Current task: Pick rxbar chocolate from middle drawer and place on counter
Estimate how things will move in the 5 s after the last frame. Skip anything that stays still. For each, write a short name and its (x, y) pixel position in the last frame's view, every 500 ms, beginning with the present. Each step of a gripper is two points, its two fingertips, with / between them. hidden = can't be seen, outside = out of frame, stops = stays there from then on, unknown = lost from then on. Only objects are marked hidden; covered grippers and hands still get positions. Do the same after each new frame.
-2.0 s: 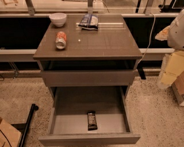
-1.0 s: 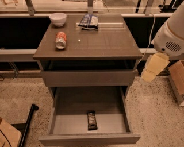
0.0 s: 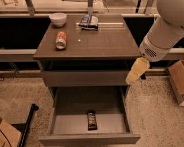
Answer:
robot gripper with yellow fingers: (128, 83)/(145, 53) (117, 85)/(138, 61) (110, 89)/(133, 68) (113, 88)/(137, 69) (112, 89)/(140, 75) (108, 92)/(138, 83) (104, 96)/(134, 90) (104, 96)/(134, 91) (98, 96)/(127, 97) (92, 98)/(121, 101) (91, 99)/(119, 104)

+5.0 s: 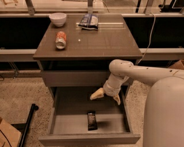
robot gripper with yellow fingers: (91, 99)/(119, 104) (88, 103)/(116, 107) (86, 107)/(114, 111) (85, 110)/(112, 115) (85, 111)/(111, 116) (84, 111)/(110, 117) (82, 110)/(107, 119) (79, 112)/(104, 121) (78, 114)/(103, 125) (81, 118)/(104, 127) (84, 121)/(103, 127)

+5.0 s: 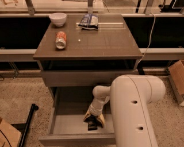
black rxbar chocolate bar: (92, 121) (93, 121) (93, 120) (94, 119) (96, 115) (100, 112) (107, 108) (114, 91) (117, 64) (115, 55) (113, 47)
robot gripper with yellow fingers: (84, 121)/(103, 127) (86, 121)/(101, 126) (88, 122)/(100, 126) (89, 121)/(99, 124) (91, 117)/(100, 121) (96, 114)/(105, 118) (103, 111)/(111, 114) (110, 94)/(118, 97) (113, 68)/(121, 71) (111, 59)/(119, 62) (109, 51)/(117, 54)

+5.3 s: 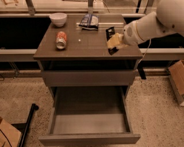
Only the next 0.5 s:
black rxbar chocolate bar: (112, 41) (106, 31)
robot gripper with yellow fingers: (108, 46)/(116, 48) (102, 35)/(111, 38)

